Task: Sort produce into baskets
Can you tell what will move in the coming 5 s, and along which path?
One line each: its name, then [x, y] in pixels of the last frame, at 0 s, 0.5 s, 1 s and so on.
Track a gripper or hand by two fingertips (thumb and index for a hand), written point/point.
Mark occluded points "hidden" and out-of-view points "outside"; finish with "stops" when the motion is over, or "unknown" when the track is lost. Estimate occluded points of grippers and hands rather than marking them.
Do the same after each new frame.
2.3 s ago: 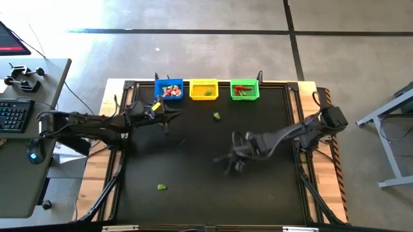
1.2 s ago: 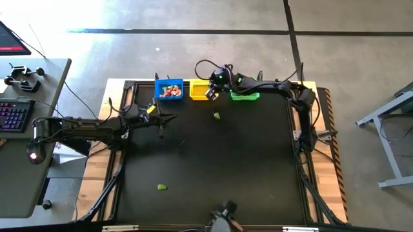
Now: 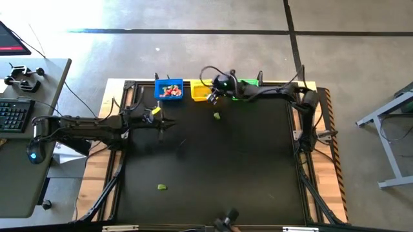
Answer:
small green vegetable: [162, 187] [162, 187] [162, 187] [162, 187] [162, 187] hidden hidden hidden hidden [197, 91] [198, 91]
left gripper: [179, 123]/[179, 121] [162, 152]/[166, 146] [150, 179]/[157, 169] [155, 190]/[161, 180] [159, 191]/[163, 183] [166, 177]/[167, 172] [179, 145]/[179, 140] [192, 113]/[190, 108] [199, 94]/[196, 89] [197, 94]/[195, 88] [189, 102]/[188, 97]
right gripper: [211, 95]/[215, 88] [220, 105]/[221, 101] [226, 113]/[226, 111] [226, 113]/[226, 111] [226, 113]/[226, 111] [227, 114]/[226, 112] [227, 114]/[226, 112] [227, 114]/[227, 112] [226, 115]/[227, 112] [223, 116]/[225, 110] [216, 120]/[221, 111]

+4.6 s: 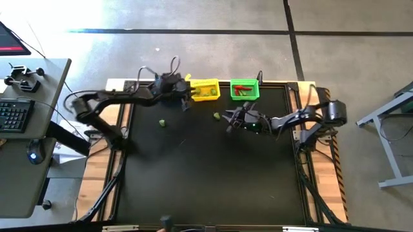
left gripper: [196, 94]/[195, 88] [188, 104]/[187, 99] [179, 111]/[178, 106] [177, 112]/[176, 107] [175, 113]/[174, 108] [174, 113]/[174, 108] [175, 114]/[174, 109] [175, 115]/[175, 111] [176, 115]/[175, 113] [176, 116]/[175, 113] [175, 122]/[175, 119]
right gripper: [222, 116]/[225, 110] [215, 121]/[220, 111] [216, 119]/[218, 114] [212, 108]/[215, 104] [209, 98]/[211, 93] [208, 94]/[211, 89] [209, 95]/[212, 89] [204, 100]/[206, 95] [202, 100]/[204, 97] [200, 98]/[202, 95] [202, 104]/[203, 101]

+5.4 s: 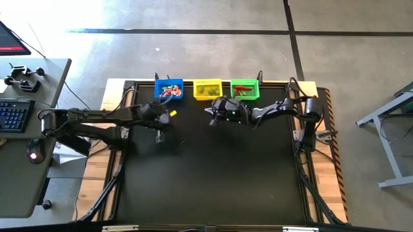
left gripper: [174, 128]/[174, 125] [167, 132]/[169, 125] [161, 133]/[166, 124] [160, 130]/[166, 121] [160, 129]/[166, 119] [163, 128]/[165, 119] [162, 126]/[163, 121] [167, 123]/[168, 118] [175, 116]/[175, 111] [195, 97]/[193, 92] [201, 91]/[199, 87]

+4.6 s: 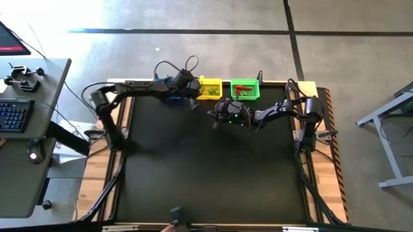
left gripper: [198, 95]/[196, 90] [202, 90]/[199, 86] [203, 92]/[199, 84] [194, 96]/[191, 90] [185, 100]/[183, 97] [175, 106]/[174, 103] [166, 111]/[165, 110] [157, 106]/[157, 105] stops
right gripper: [207, 113]/[207, 111] [207, 113]/[207, 111] [208, 111]/[208, 110] [223, 109]/[223, 108] [235, 109]/[235, 107] [243, 111]/[243, 109] [252, 113]/[252, 111] [259, 111]/[259, 109] [263, 109]/[263, 107] [267, 108]/[268, 106] [267, 108]/[268, 106]
hand on the left: [174, 231]/[174, 225] [176, 225]/[177, 216] [177, 224]/[179, 215] outside outside outside outside outside outside outside outside

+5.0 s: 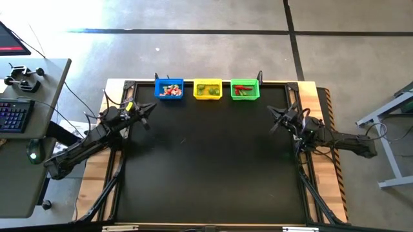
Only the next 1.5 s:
hand on the left: outside outside [8, 222]/[7, 209] [33, 184]/[28, 172]

